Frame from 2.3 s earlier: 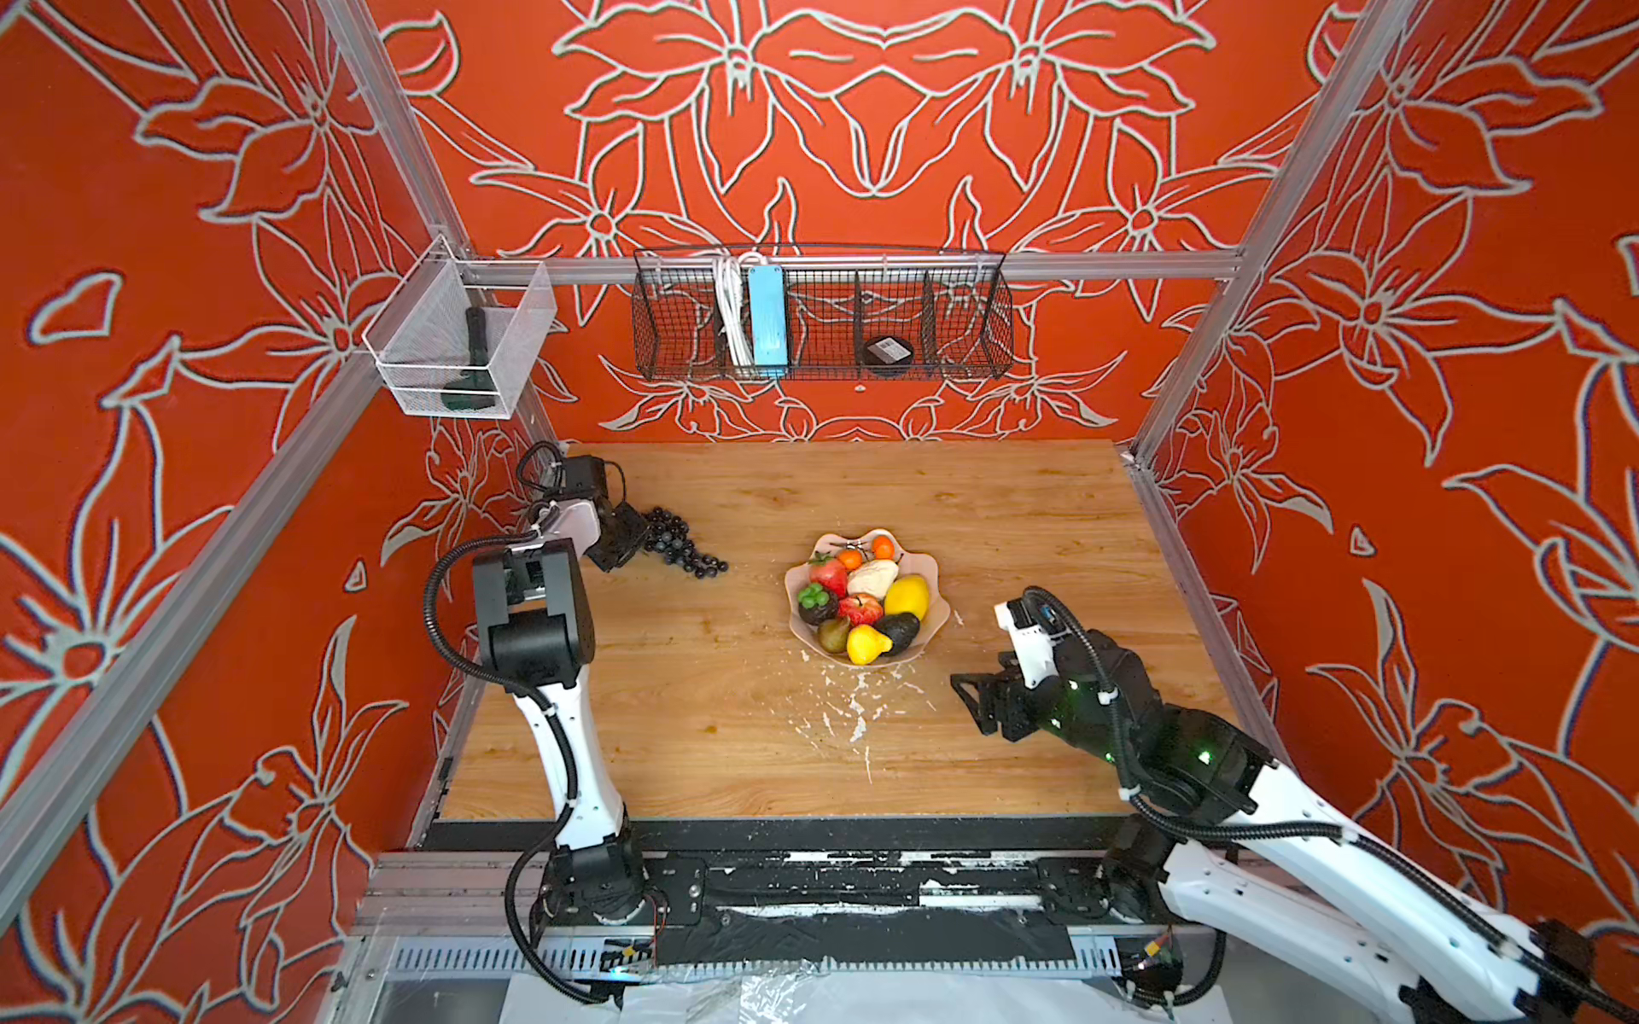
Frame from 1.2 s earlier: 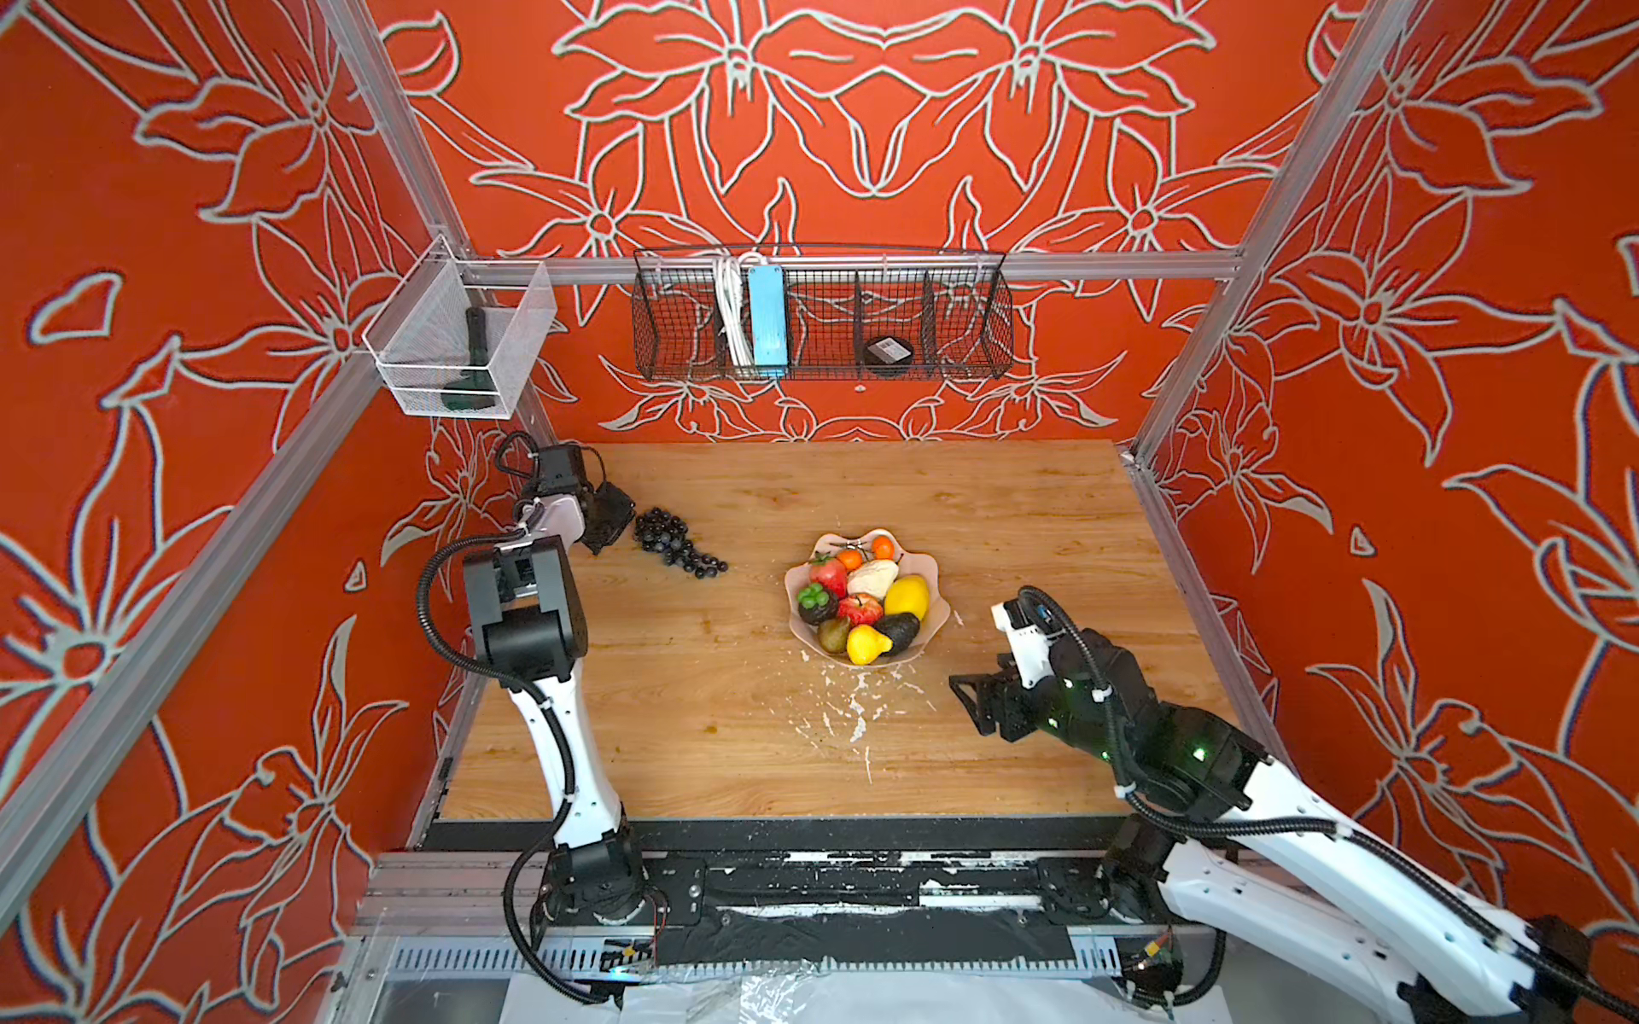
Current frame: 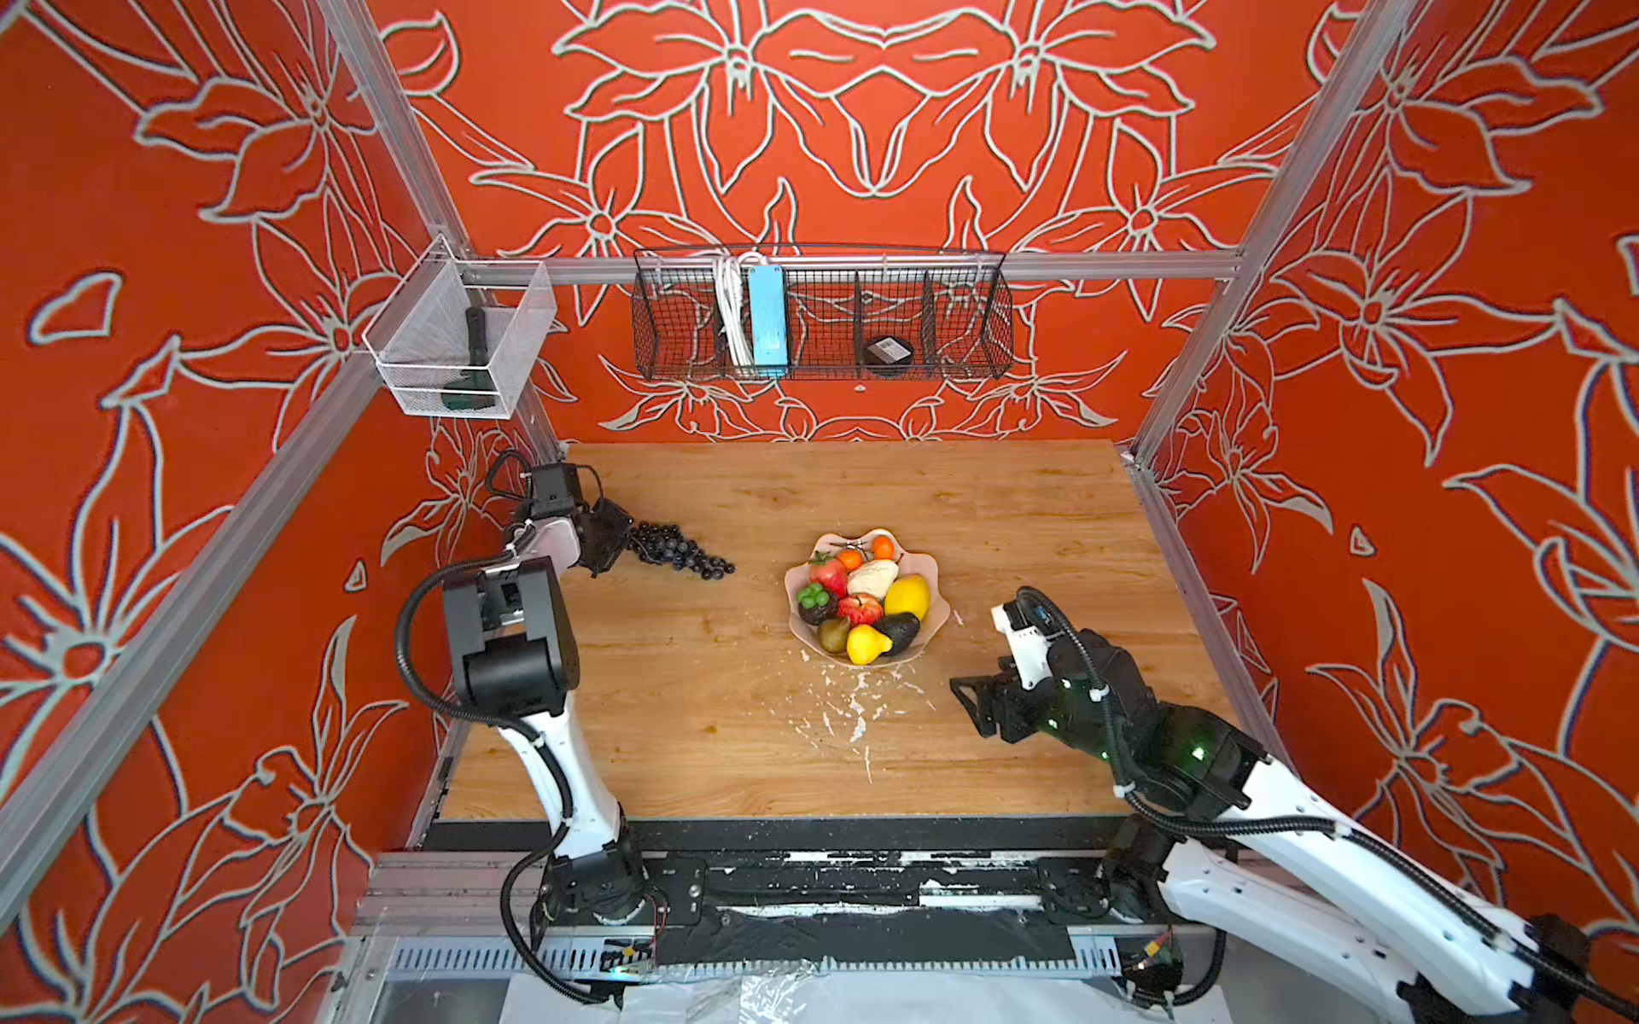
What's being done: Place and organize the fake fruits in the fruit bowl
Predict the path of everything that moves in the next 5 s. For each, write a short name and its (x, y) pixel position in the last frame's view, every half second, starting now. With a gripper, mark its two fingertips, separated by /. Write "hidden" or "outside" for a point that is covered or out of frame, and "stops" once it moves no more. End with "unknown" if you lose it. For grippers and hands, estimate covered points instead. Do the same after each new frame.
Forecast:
bunch of dark grapes: (673, 548) (622, 532) (711, 536) (799, 550) (880, 568) (891, 567) (875, 574) (868, 581) (880, 581) (874, 577) (864, 557)
left gripper: (622, 543)/(632, 527) (612, 527)/(620, 515) (703, 521)/(708, 506) (796, 531)/(803, 516) (881, 546)/(889, 531) (896, 549)/(907, 536) (875, 554)/(888, 543) (854, 558)/(869, 548) (859, 561)/(875, 551) (848, 559)/(866, 549) (838, 537)/(854, 529)
right gripper: (983, 732)/(953, 681) (986, 730)/(955, 678) (1001, 711)/(975, 661) (1008, 713)/(983, 661) (1009, 717)/(986, 666) stops

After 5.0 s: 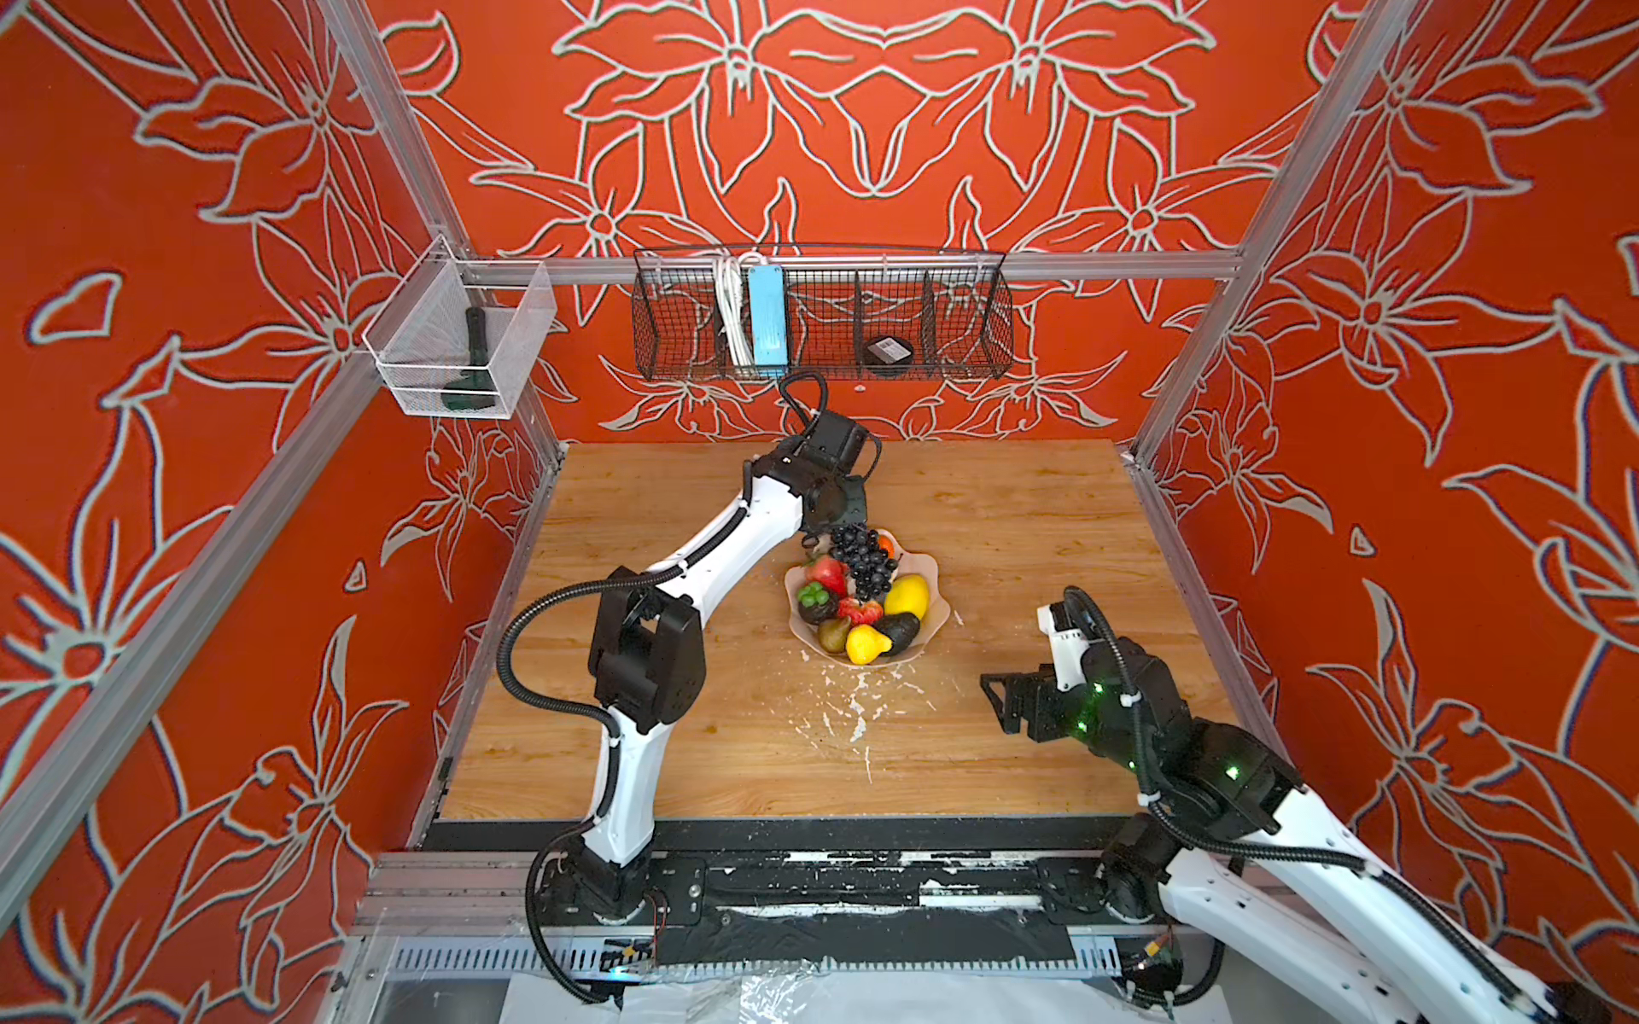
left gripper: (837, 535)/(853, 527) (822, 542)/(852, 533) (812, 548)/(858, 538) (770, 583)/(798, 565) (728, 619)/(737, 592) (694, 646)/(689, 612) stops
right gripper: (1007, 730)/(981, 676) (1009, 728)/(985, 676) (1012, 727)/(991, 676) (1020, 697)/(1008, 648) (1028, 667)/(1026, 621) (1035, 642)/(1040, 599) stops

